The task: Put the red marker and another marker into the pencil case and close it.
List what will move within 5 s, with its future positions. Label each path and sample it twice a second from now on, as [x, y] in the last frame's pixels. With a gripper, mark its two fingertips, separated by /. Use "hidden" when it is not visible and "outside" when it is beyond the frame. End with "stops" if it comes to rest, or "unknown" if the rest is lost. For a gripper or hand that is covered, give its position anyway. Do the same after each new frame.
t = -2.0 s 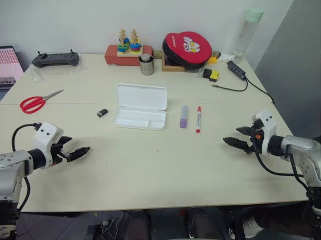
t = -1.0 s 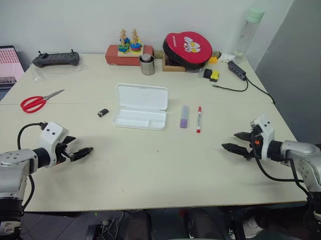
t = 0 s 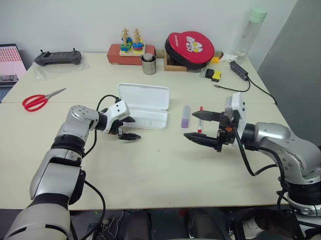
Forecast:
white plastic pencil case: [143, 106] [143, 106] [136, 107] [142, 126] [142, 130] stops
red marker: [201, 119] [201, 119] [201, 119] [201, 119] [201, 119] [201, 119] [203, 117] [206, 109] [197, 95] [151, 132] [144, 140]
left gripper: [141, 137]/[135, 121] [145, 131]/[142, 124] [145, 130]/[143, 126] [146, 149]/[144, 146] [146, 157]/[146, 150] [158, 149]/[154, 134] [175, 128]/[163, 110] [179, 123]/[166, 105] [163, 126]/[149, 108] [131, 146]/[116, 131] [134, 146]/[119, 130]
right gripper: [184, 134]/[192, 114] [183, 129]/[193, 109] [183, 129]/[193, 109] [184, 134]/[193, 114] [182, 134]/[192, 116] [188, 130]/[200, 120] [198, 126]/[209, 124] [204, 119]/[211, 118] [199, 106]/[203, 104] [158, 135]/[158, 131] [155, 131]/[159, 125]

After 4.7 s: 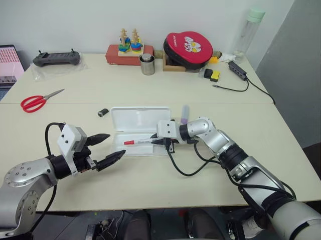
purple highlighter: [185, 116] [185, 116] [185, 116] [185, 116] [185, 116] [191, 114] [179, 118] [131, 139] [129, 147] [133, 149] [133, 149]
left gripper: [126, 151]/[111, 135] [139, 143]/[125, 127] [153, 136]/[139, 120] [162, 126]/[149, 109] [171, 114]/[157, 96] [181, 107]/[166, 89] [163, 116]/[146, 100] [118, 138]/[100, 128] [109, 138]/[89, 129] [105, 125]/[85, 118] [108, 112]/[84, 105]
right gripper: [150, 143]/[150, 138] [158, 124]/[165, 117] [166, 104]/[179, 96] [174, 104]/[190, 98] [180, 122]/[192, 121] [186, 122]/[195, 120] [179, 126]/[186, 123] [138, 144]/[140, 135] [135, 151]/[137, 139] [129, 141]/[133, 121] [125, 100]/[138, 79]

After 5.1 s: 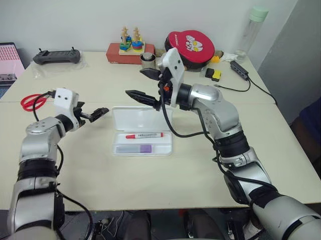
white plastic pencil case: [141, 131] [140, 131] [138, 131] [141, 130] [141, 130] [141, 130] [140, 131] [140, 130] [140, 135] [138, 142] [134, 143]
small black eraser: [103, 113] [104, 113] [104, 113] [143, 112] [161, 139] [161, 147] [159, 148] [159, 148] hidden hidden hidden
left gripper: [109, 110]/[85, 103] [108, 112]/[94, 107] [107, 115]/[103, 112] [144, 114]/[141, 110] [162, 141]/[160, 137] [164, 150]/[162, 139] [155, 134]/[146, 119] [128, 121]/[110, 108] [116, 126]/[97, 114] [120, 131]/[103, 119] [121, 130]/[104, 117]
right gripper: [125, 91]/[139, 71] [131, 90]/[146, 69] [138, 89]/[153, 67] [157, 99]/[167, 75] [169, 121]/[177, 97] [171, 132]/[179, 109] [163, 109]/[173, 92] [153, 97]/[161, 88] [147, 118]/[151, 113] [145, 141]/[146, 138] [143, 143]/[144, 140]

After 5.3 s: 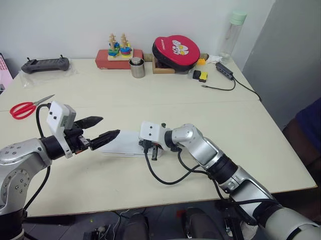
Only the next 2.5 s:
white plastic pencil case: [131, 144] [128, 146] [128, 146] [125, 149] stops
left gripper: [120, 130]/[103, 118] [111, 135]/[93, 124] [89, 155]/[71, 145] [96, 152]/[78, 141] [107, 143]/[89, 132] [114, 127]/[97, 116]
right gripper: [138, 144]/[140, 142] [136, 145]/[138, 143] [132, 145]/[133, 142] [125, 148]/[127, 145] [128, 146]/[129, 144] [140, 136]/[141, 133]

